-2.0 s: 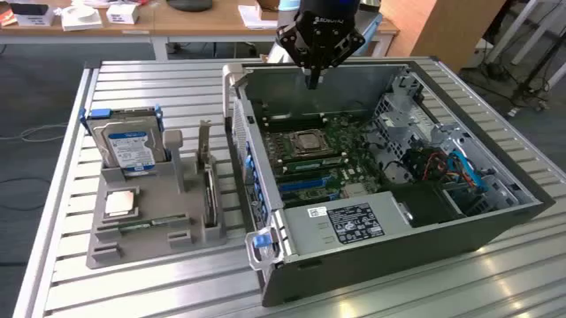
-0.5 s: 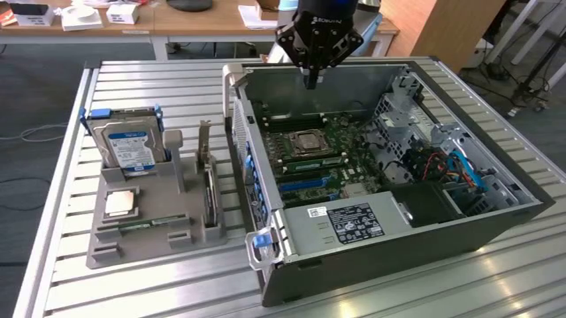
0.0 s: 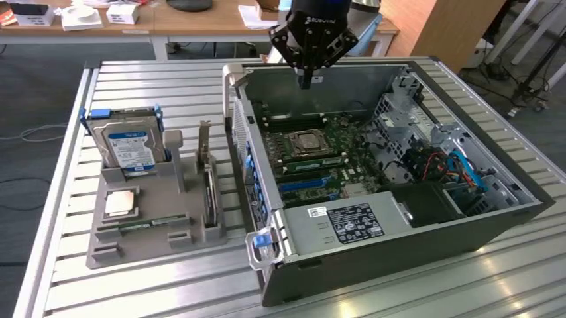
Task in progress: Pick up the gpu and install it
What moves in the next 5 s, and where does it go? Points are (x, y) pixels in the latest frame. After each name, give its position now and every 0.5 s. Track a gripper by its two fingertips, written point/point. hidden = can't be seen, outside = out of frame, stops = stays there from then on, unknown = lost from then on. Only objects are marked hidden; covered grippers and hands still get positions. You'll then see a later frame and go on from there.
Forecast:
black two-finger gripper: (302, 88)/(308, 88) (296, 89)/(301, 89) (288, 89)/(294, 89) (280, 90)/(285, 90) (271, 91)/(277, 91) (263, 91)/(269, 91) (255, 92)/(261, 92) (247, 92)/(252, 92) (238, 93)/(244, 93) (231, 93)/(237, 93) (224, 94)/(230, 94)

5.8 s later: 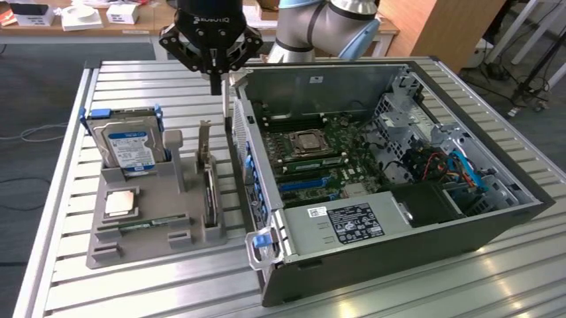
black two-finger gripper: (213, 95)/(219, 95) (213, 96)/(219, 96) (214, 99)/(220, 99) (215, 104)/(220, 104) (215, 111)/(221, 111) (216, 116)/(222, 116) (215, 119)/(221, 119) (212, 120)/(218, 120) (210, 120)/(216, 120) stops

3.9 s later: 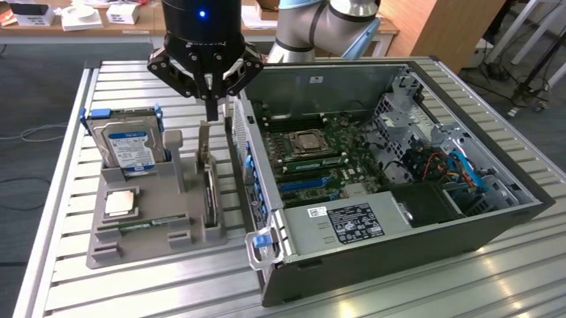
black two-finger gripper: (210, 120)/(216, 120) (210, 120)/(216, 120) (208, 120)/(217, 120) (203, 120)/(221, 120) (199, 120)/(225, 119) (199, 124)/(225, 123) (200, 129)/(225, 127) (200, 133)/(225, 131) (201, 137)/(225, 135) (200, 139)/(224, 137) (198, 141)/(223, 139)

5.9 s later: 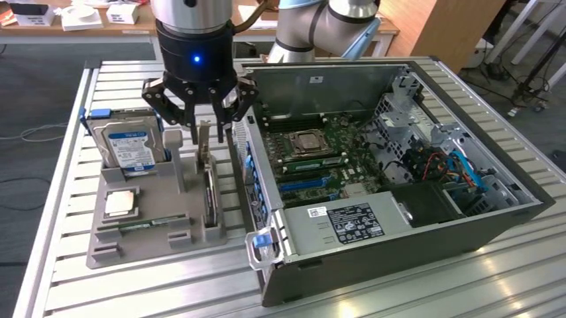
black two-finger gripper: (195, 144)/(220, 142) (196, 148)/(221, 146) (196, 152)/(221, 150) (196, 155)/(221, 154) (197, 159)/(221, 157) (198, 162)/(221, 160) (199, 166)/(222, 164) (198, 167)/(221, 165) (196, 169)/(219, 167) (197, 172)/(220, 170) (197, 175)/(220, 173)

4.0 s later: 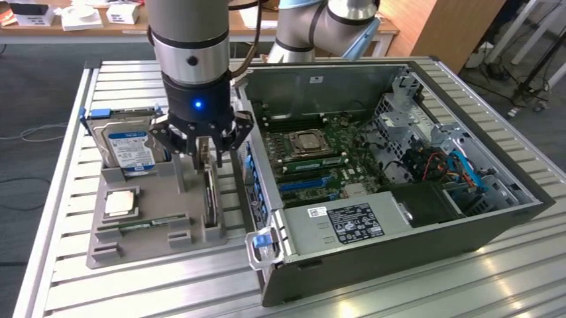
black two-finger gripper: (196, 169)/(219, 167) (197, 172)/(220, 170) (197, 175)/(220, 173) (197, 178)/(220, 177) (198, 180)/(220, 178) (198, 182)/(220, 181) (199, 185)/(220, 183) stops

